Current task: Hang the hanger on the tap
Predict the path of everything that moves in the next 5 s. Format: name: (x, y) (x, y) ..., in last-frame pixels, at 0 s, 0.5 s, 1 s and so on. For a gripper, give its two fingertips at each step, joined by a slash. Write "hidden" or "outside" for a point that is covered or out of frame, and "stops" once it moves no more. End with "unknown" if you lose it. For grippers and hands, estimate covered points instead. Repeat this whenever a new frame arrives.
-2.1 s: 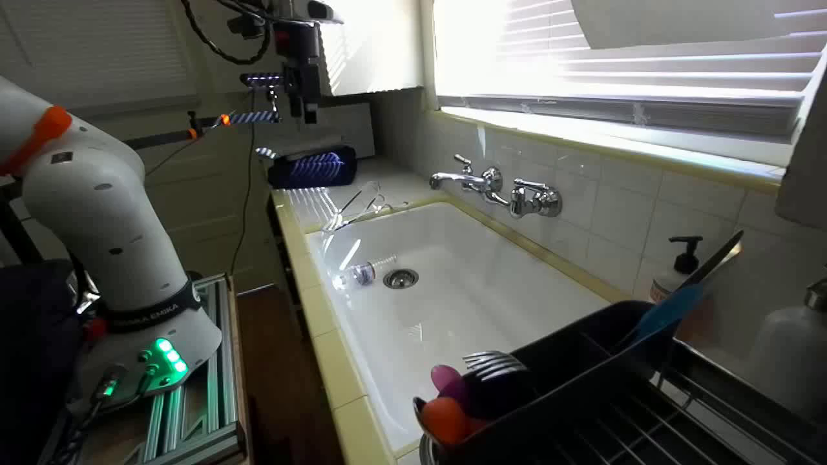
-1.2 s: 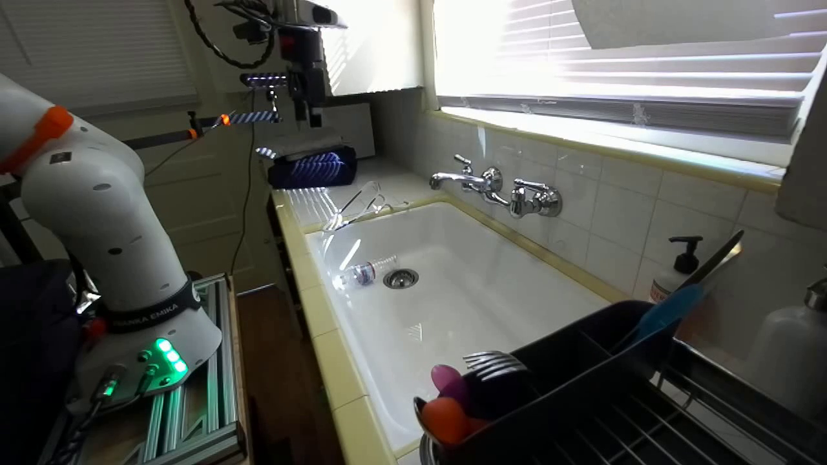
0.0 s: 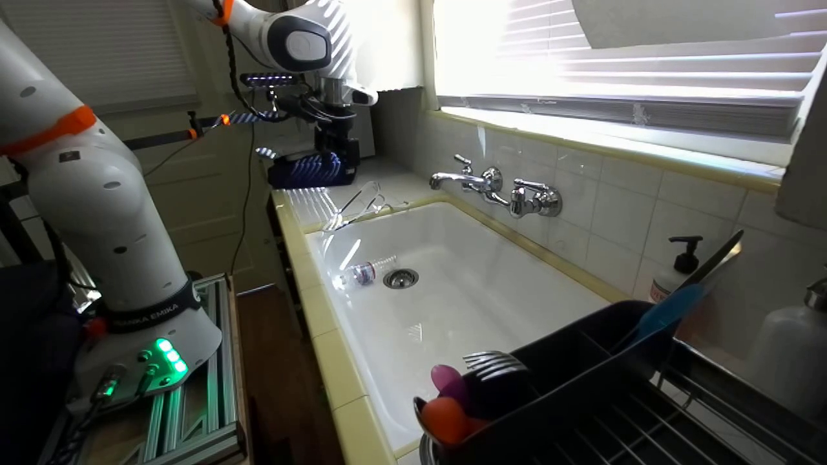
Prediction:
gripper: (347, 182)/(327, 172) (350, 208)/(330, 194) (352, 218)/(331, 203) (354, 222)/(333, 207) (350, 226)/(330, 211) (357, 229)/(337, 216) (359, 231)/(339, 218) (355, 234)/(343, 227) (352, 232)/(350, 231) (359, 227)/(357, 226) (364, 221)/(361, 220)

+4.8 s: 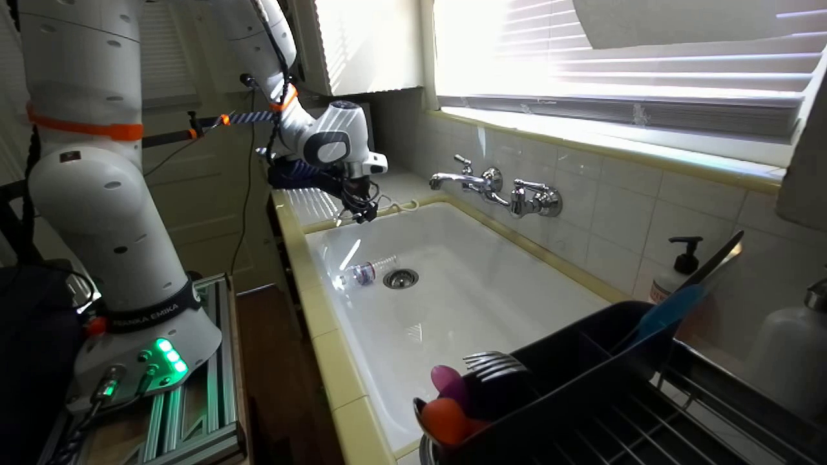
white clothes hanger: (368, 208) (365, 202) (361, 196) (365, 187) (361, 184) (352, 191) (357, 217) (362, 241) (366, 232) (368, 222) (367, 206)
gripper: (362, 223)/(360, 222) (362, 218)/(360, 217) (357, 207)/(355, 207) (363, 188)/(361, 188) (349, 185)/(348, 185) (332, 188)/(331, 188) (333, 182)/(332, 183) (341, 169)/(340, 171) (347, 164)/(346, 165) (352, 151)/(351, 152) (351, 127)/(352, 129)

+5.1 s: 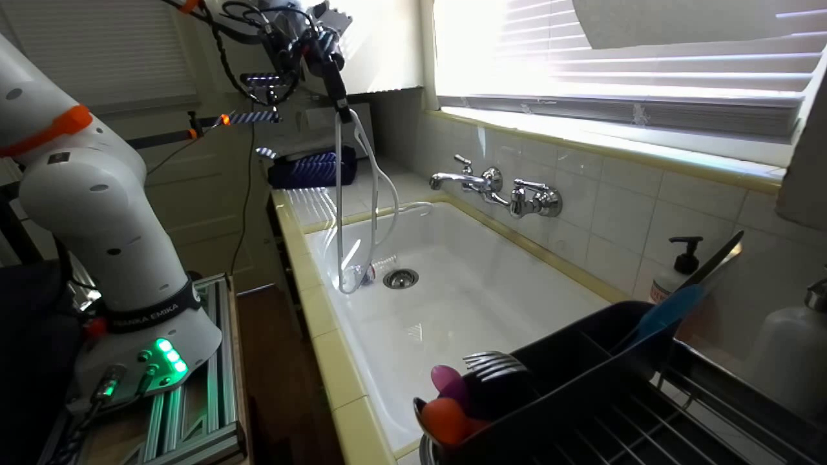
white clothes hanger: (367, 201) (362, 191) (361, 182) (362, 170) (359, 164) (359, 164) (370, 160) (379, 159) (387, 160) stops
gripper: (350, 121)/(350, 123) (343, 105)/(345, 107) (341, 96)/(343, 98) (342, 80)/(344, 82) (338, 71)/(340, 74) (339, 68)/(341, 71) (353, 64)/(355, 67) (365, 65)/(367, 68) (374, 67)/(376, 70) (379, 68)/(381, 71) (384, 68)/(386, 71)

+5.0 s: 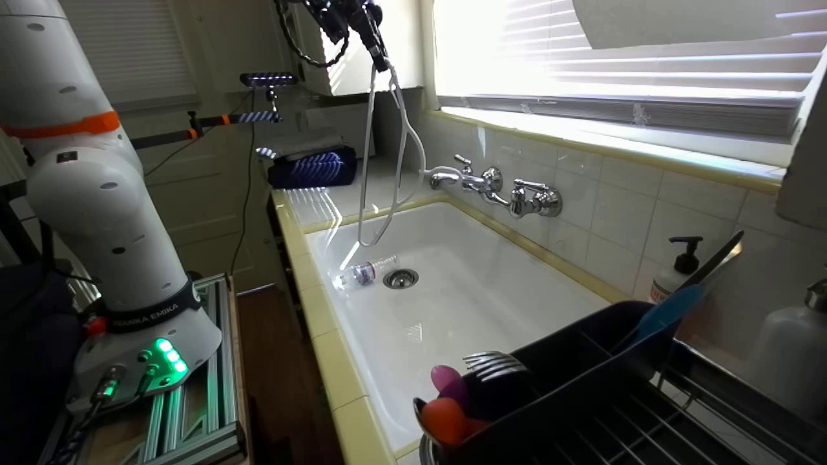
white clothes hanger: (393, 158) (394, 158) (398, 158) (402, 159) (408, 164) (416, 170) (437, 196) (459, 224) (494, 237) (477, 231) (492, 244)
gripper: (384, 68)/(386, 71) (389, 68)/(390, 71) (393, 70)/(394, 73) (402, 65)/(404, 68) (405, 75)/(406, 77) (402, 88)/(403, 90) (400, 95)/(401, 97) (398, 101)/(399, 104) (393, 93)/(399, 109) (389, 87)/(398, 109) (383, 93)/(392, 114)

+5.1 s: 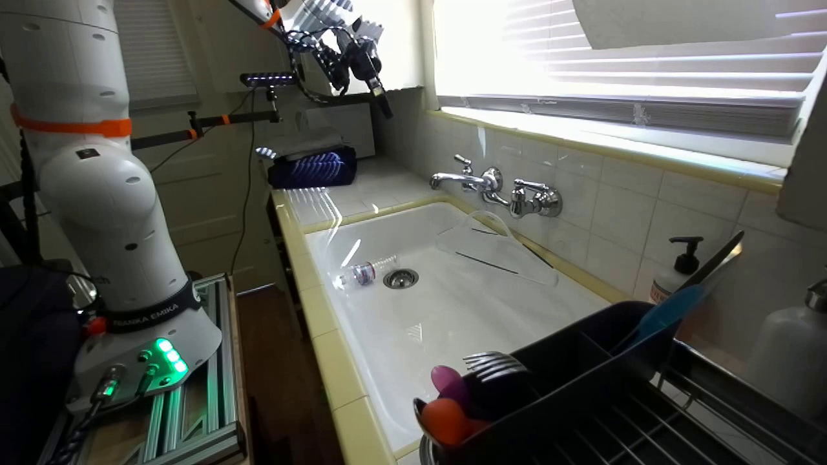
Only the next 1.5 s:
gripper: (382, 95)/(391, 115) (393, 109)/(394, 117) (405, 135)/(400, 131) (407, 150)/(397, 144)

